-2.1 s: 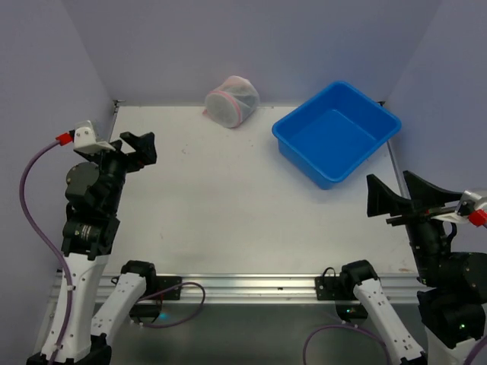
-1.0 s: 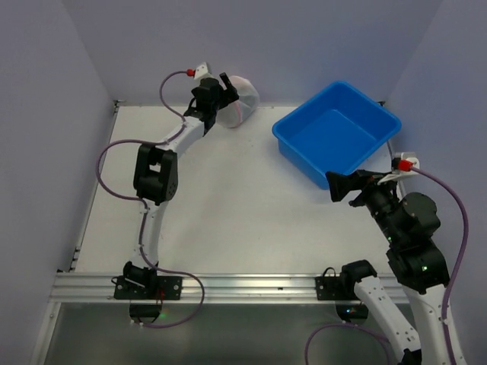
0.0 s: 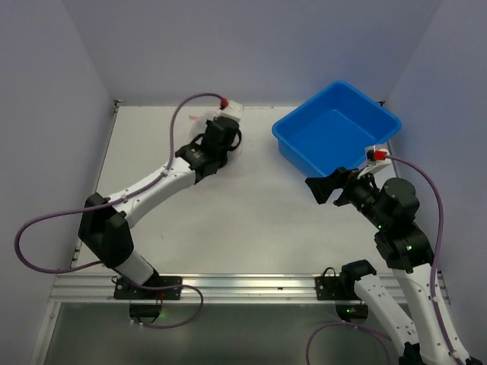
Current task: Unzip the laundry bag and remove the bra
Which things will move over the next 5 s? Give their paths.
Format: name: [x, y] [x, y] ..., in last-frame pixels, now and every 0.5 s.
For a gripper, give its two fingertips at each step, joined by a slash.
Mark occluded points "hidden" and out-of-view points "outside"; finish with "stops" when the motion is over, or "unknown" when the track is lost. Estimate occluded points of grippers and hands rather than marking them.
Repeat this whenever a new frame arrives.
white mesh laundry bag with pink trim: [216, 137] [246, 196] [249, 200] [249, 200] [251, 199] [255, 196] [254, 191] [253, 192] [245, 198] [239, 208] [241, 211]
robot's left gripper: [212, 136]/[212, 136] [250, 199]/[258, 207] [228, 188]/[257, 195] [214, 217]/[237, 212] [213, 211]/[234, 205] [214, 183]/[237, 178] [208, 185]/[230, 177] [226, 203]/[246, 195] [211, 190]/[221, 190] [210, 185]/[227, 185] [204, 190]/[228, 187]
robot's right gripper: [308, 179]/[330, 176] [309, 183]/[331, 181] [306, 182]/[329, 181] [259, 164]/[281, 163] [266, 203]/[276, 202] [255, 213]/[266, 212] [261, 199]/[278, 198] [278, 181]/[294, 182] [274, 190]/[286, 188] [263, 203]/[273, 199] [257, 214]/[266, 214]

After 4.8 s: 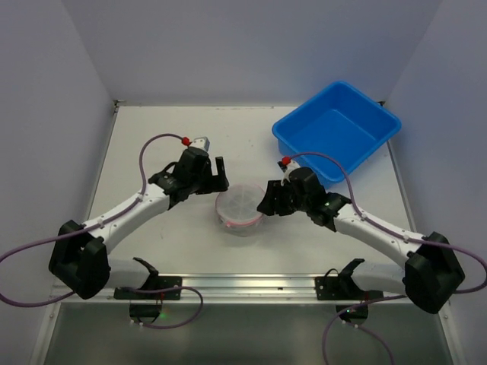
white mesh laundry bag with pink trim: [240, 209] [243, 216] [243, 217] [242, 217] [241, 204] [240, 197] [240, 194] [239, 195] [239, 195] [242, 196] [246, 190]
robot's left gripper: [203, 186]/[227, 183] [209, 208]/[229, 204] [210, 207]/[230, 200] [227, 221]/[240, 215] [234, 200]/[235, 200] [235, 194]/[235, 194] [235, 193]/[236, 192] [236, 194]/[236, 194] [234, 193]/[234, 193] [228, 196]/[228, 196] [219, 174]/[238, 168]
robot's right gripper: [258, 208]/[268, 207] [258, 210]/[267, 209] [254, 202]/[262, 201] [254, 201]/[263, 200] [266, 190]/[276, 187] [255, 222]/[263, 219] [248, 219]/[255, 217] [250, 216]/[258, 213] [254, 213]/[254, 213] [271, 199]/[271, 199] [254, 209]/[254, 209]

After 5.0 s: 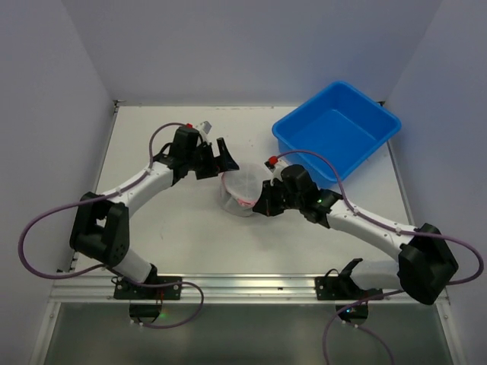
white mesh laundry bag with pink trim: [246, 189] [242, 188] [244, 186] [245, 181] [247, 184] [245, 186] [242, 188] [234, 185] stops
robot's left gripper: [219, 174]/[238, 168] [213, 187]/[231, 177] [228, 192]/[228, 192] [221, 186]/[221, 186] [212, 164]/[232, 155] [229, 185]/[231, 184] [223, 188]/[223, 188] [211, 166]/[232, 160] [204, 191]/[218, 184] [214, 187]/[214, 187] [204, 197]/[217, 193]
robot's right gripper: [254, 209]/[254, 209] [235, 205]/[235, 205] [238, 206]/[238, 206] [269, 196]/[269, 196] [232, 197]/[232, 197] [226, 197]/[226, 197] [267, 201]/[267, 201] [231, 201]/[231, 201] [215, 201]/[215, 201] [244, 206]/[244, 206] [259, 194]/[267, 192]

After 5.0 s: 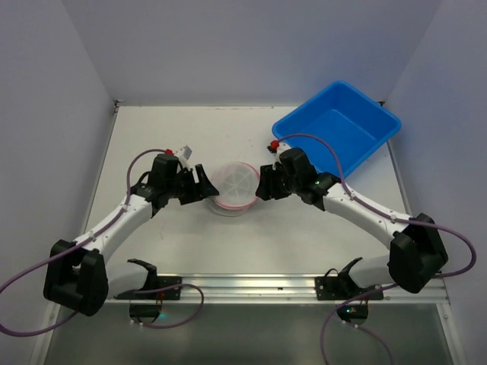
white mesh laundry bag with pink trim: [234, 189] [235, 188] [236, 189] [237, 193] [238, 196] [239, 198] [247, 192] [246, 192] [243, 196] [239, 201] [240, 203]
robot's left gripper: [202, 197]/[218, 192] [193, 190]/[208, 185] [204, 195]/[212, 192] [209, 197]/[209, 197] [208, 194]/[208, 194] [206, 196]/[206, 196] stops
robot's right gripper: [257, 193]/[267, 191] [239, 180]/[259, 174] [250, 198]/[264, 198] [261, 192]/[279, 194] [227, 177]/[249, 171] [212, 196]/[230, 189] [266, 186]/[285, 184] [227, 179]/[247, 171] [228, 191]/[231, 189] [234, 187]/[234, 187] [229, 192]/[229, 192]

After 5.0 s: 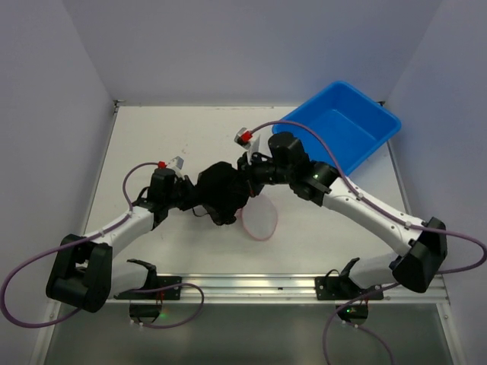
white mesh laundry bag with pink trim: [240, 203] [242, 203] [243, 203] [243, 204] [243, 204] [243, 203] [237, 210] [231, 218] [240, 213] stops
black bra: [221, 192] [306, 93] [343, 114] [336, 134] stops
pink bra: hidden [229, 194] [230, 194] [230, 195] [230, 196] [229, 197] [227, 201] [227, 198] [243, 146] [302, 78] [333, 123]
robot's right gripper: [229, 188]/[229, 188] [322, 79]/[322, 79] [351, 110]/[351, 110] [329, 104]/[350, 113] [232, 178]/[250, 170] [217, 201]/[236, 190] [228, 200]/[228, 200] [231, 207]/[231, 207] [248, 142]/[248, 142] [330, 87]/[330, 87] [338, 123]/[338, 123]

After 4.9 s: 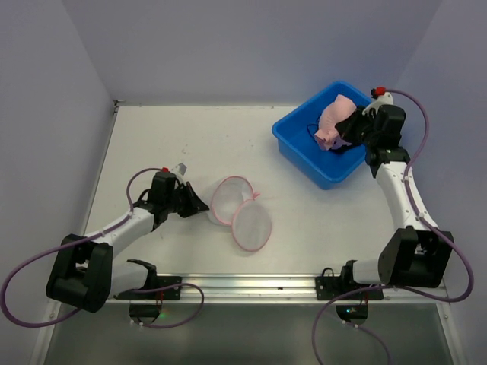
white mesh laundry bag with pink trim: [240, 212] [240, 213] [243, 220] [244, 221] [244, 221] [240, 220] [233, 207] [242, 200] [238, 199] [238, 204] [237, 209]
pink bra: [335, 122] [322, 124] [307, 140] stops
robot's left gripper: [208, 208]/[208, 208] [208, 209]/[208, 209] [210, 222]/[210, 222] [197, 207]/[210, 201] [207, 203]/[215, 199] [212, 210]/[213, 210] [220, 212]/[220, 212] [219, 208]/[219, 208] [217, 207]/[217, 207] [218, 210]/[218, 210] [211, 220]/[213, 218]
robot's right gripper: [338, 124]/[338, 124] [329, 127]/[329, 127] [290, 135]/[312, 140] [257, 214]/[276, 212] [236, 241]/[258, 229] [253, 247]/[260, 243] [229, 210]/[229, 210] [254, 206]/[254, 206] [245, 203]/[245, 203] [223, 211]/[225, 211] [215, 217]/[227, 215]

